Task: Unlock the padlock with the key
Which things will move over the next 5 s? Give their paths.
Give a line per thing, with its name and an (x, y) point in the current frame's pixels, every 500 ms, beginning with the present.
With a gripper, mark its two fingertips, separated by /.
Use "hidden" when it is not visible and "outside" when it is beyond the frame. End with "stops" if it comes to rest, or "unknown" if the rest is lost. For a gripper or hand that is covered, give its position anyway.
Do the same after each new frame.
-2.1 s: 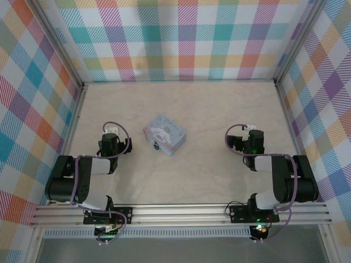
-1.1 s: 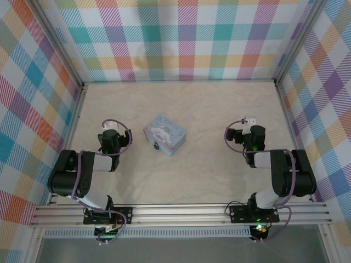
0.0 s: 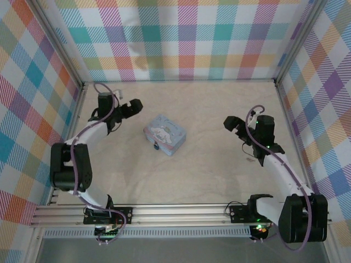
light blue cartoon tin box: (165, 135) (175, 140) (184, 145) (184, 140) (185, 134) stops
small blue padlock: (156, 146) (168, 152) (179, 158) (183, 153) (184, 148) (184, 148) (184, 148) hidden hidden hidden hidden
robot's left gripper: (127, 111)/(140, 105) (152, 129)/(164, 126) (168, 139)/(178, 138) (166, 140)/(174, 138) (166, 136)/(176, 134) (159, 136)/(172, 133) (168, 145)/(181, 145) (175, 149)/(189, 151) stops
robot's right gripper: (226, 120)/(239, 128) (206, 139)/(217, 146) (199, 145)/(207, 150) (195, 134)/(202, 138) (193, 127)/(202, 132) (206, 124)/(218, 130) (243, 141)/(253, 149) (246, 155)/(254, 163) (248, 155)/(254, 164) (250, 159)/(252, 163) (251, 160)/(251, 161)

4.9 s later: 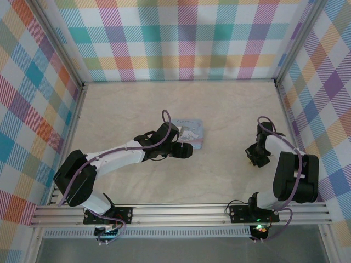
small metal keys on a ring: (251, 162) (245, 145) (213, 119) (206, 123) (199, 129) stops
robot's left gripper: (177, 149)/(190, 151) (177, 143)/(190, 145) (174, 119)/(184, 117) (185, 118)/(190, 116) (196, 121)/(199, 121) (199, 125)/(201, 125) (199, 127)/(199, 127) (198, 124)/(198, 124) stops
robot's right gripper: (251, 161)/(252, 162) (245, 144)/(245, 145) (213, 121)/(213, 121) (206, 124)/(206, 124) (199, 131)/(200, 131) (198, 132)/(198, 132) (198, 132)/(198, 132) (202, 132)/(205, 129) (199, 130)/(202, 127) (197, 129)/(198, 128) (198, 129)/(198, 128)

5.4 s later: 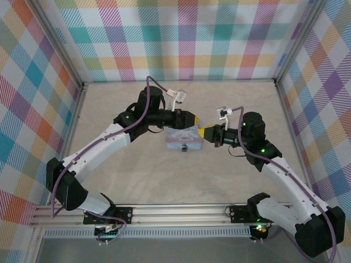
small metal keys on a ring: (198, 128) (201, 127) (204, 115) (203, 101) (199, 102) (198, 103) (196, 104) (196, 105) (195, 108) (191, 115) (194, 117)
robot's left gripper: (195, 120)/(198, 121) (182, 122)/(190, 122) (177, 118)/(187, 114) (181, 102)/(191, 97) (192, 104)/(200, 99) (194, 103)/(200, 101) (196, 102)/(199, 101) (198, 101)/(198, 101) (194, 103)/(194, 103) (190, 109)/(190, 109) (192, 111)/(192, 111)
robot's right gripper: (199, 131)/(199, 130) (201, 132)/(201, 132) (206, 118)/(206, 118) (204, 103)/(204, 103) (201, 103)/(202, 103) (200, 104)/(200, 104) (200, 104)/(200, 104) (200, 105)/(200, 105) (203, 112)/(215, 107) (202, 116)/(207, 115) (198, 117)/(199, 116)

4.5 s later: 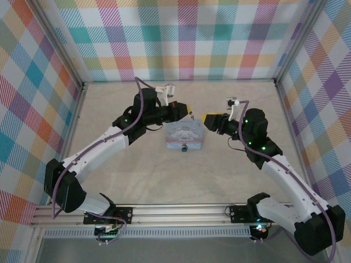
small metal keys on a ring: (191, 115) (194, 117) (197, 118) (197, 119) (196, 118) (196, 118) (200, 122) (209, 123) (216, 129) hidden hidden
robot's left gripper: (190, 109)/(190, 109) (192, 111)/(192, 111) (196, 113)/(196, 113) (196, 112)/(196, 112) (196, 111)/(197, 111) (193, 109)/(196, 110) (174, 112)/(183, 111) (159, 129)/(174, 125) (165, 130)/(179, 125) (170, 119)/(184, 114) (165, 137)/(179, 136)
robot's right gripper: (202, 116)/(208, 115) (198, 117)/(199, 116) (198, 115)/(199, 115) (198, 115)/(198, 115) (197, 115)/(197, 115) (197, 117)/(197, 117) (202, 121)/(202, 121) (211, 123)/(211, 123) (217, 129)/(217, 129) (215, 131)/(216, 131) (208, 108)/(208, 108)

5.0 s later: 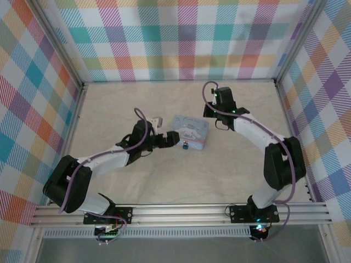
light blue cartoon tin box: (189, 132) (189, 132) (191, 131) (193, 131) (197, 132) (198, 131) (198, 130) stops
small blue padlock: (185, 146) (185, 146) (189, 145) (193, 145) (195, 146) (195, 145) (195, 144) stops
robot's left gripper: (165, 138)/(179, 136) (178, 148)/(192, 154) (187, 145)/(198, 152) (193, 147)/(201, 153) (196, 148)/(202, 151) (198, 145)/(204, 149) (198, 146)/(201, 147) (199, 145)/(204, 146) stops
robot's right gripper: (208, 107)/(208, 107) (205, 111)/(205, 111) (204, 115)/(204, 115) (203, 114)/(203, 114) (202, 114)/(202, 114) (202, 113)/(202, 113) (202, 114)/(202, 114) (203, 113)/(203, 113) (204, 113)/(204, 113) (220, 117)/(221, 117) (223, 127)/(223, 127)

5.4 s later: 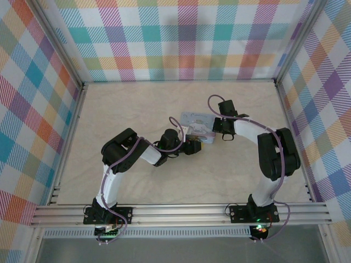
light blue cartoon tin box: (198, 128) (196, 128) (193, 126) (191, 126) (190, 125) (189, 125) (186, 124) (187, 124) (188, 124) stops
small blue padlock: (196, 141) (195, 141) (194, 140) (192, 139) (190, 139) (189, 138) (188, 138) (188, 136) (190, 136) (191, 135) (192, 134)
robot's left gripper: (198, 143)/(203, 144) (197, 143)/(198, 143) (196, 142)/(200, 143) (195, 142)/(199, 142) (191, 141)/(194, 141) (190, 140)/(191, 140) (189, 140)/(190, 140) (189, 140)/(190, 140) (190, 139)/(190, 139) (192, 136)/(193, 136) (193, 135)/(194, 134)
robot's right gripper: (219, 128)/(219, 128) (217, 128)/(218, 128) (214, 127)/(214, 128) (212, 128)/(212, 128) (211, 128)/(211, 128) (210, 128)/(210, 128) (206, 120)/(206, 120) (213, 125)/(213, 125) (213, 131)/(213, 131) (212, 136)/(212, 136) (210, 142)/(210, 142)

